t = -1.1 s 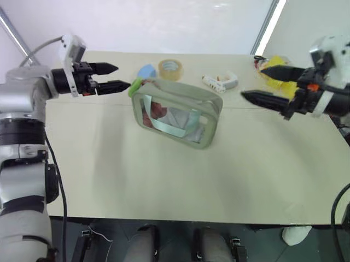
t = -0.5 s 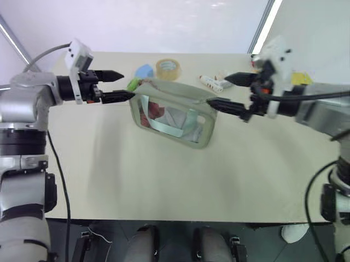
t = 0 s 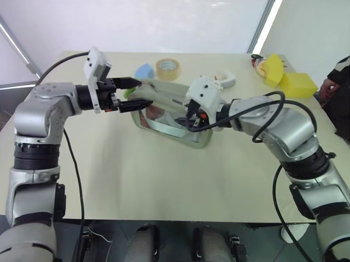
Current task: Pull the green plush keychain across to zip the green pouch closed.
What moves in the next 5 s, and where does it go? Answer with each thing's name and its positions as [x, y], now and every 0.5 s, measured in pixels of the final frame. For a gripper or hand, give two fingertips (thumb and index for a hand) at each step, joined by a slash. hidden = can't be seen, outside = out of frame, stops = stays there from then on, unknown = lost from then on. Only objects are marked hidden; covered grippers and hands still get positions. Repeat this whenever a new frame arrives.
green plush keychain: [131, 90] [130, 92] [132, 92] [134, 91] [135, 90] [137, 86] [158, 80] [163, 83] [169, 86] [172, 87] [175, 88]
left gripper: [142, 82]/[153, 102] [138, 80]/[150, 99] [134, 82]/[146, 98] [128, 84]/[141, 98] [126, 87]/[136, 97] [135, 86]/[135, 89] [155, 73]/[156, 75] [148, 85]/[151, 90] [142, 97]/[146, 105] [142, 106]/[143, 108] [145, 107]/[146, 109]
right gripper: [183, 104]/[174, 120] [189, 98]/[186, 104] [196, 101]/[193, 108] [202, 103]/[198, 109] [207, 104]/[203, 110] [206, 104]/[202, 110] [206, 103]/[201, 109] [205, 103]/[200, 109] [204, 102]/[199, 108] [197, 99]/[193, 107] [181, 92]/[177, 104]
human hand: [330, 93]/[323, 100] [334, 102]/[327, 105] [341, 107]/[335, 111] [342, 106]/[337, 111] [342, 105]/[337, 109] [336, 100]/[331, 105] outside outside [336, 109]/[330, 112] [342, 112]/[336, 116] [347, 117]/[343, 120]

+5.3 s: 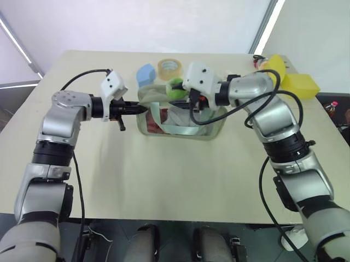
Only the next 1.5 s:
green plush keychain: [177, 89] [212, 71] [262, 106] hidden
right gripper: [171, 88]/[168, 103] [207, 70]/[208, 74] [259, 105]/[258, 109] [234, 122]/[232, 126]
human hand: [349, 120]/[347, 123] [345, 106]/[341, 109] [344, 109]/[340, 111] outside

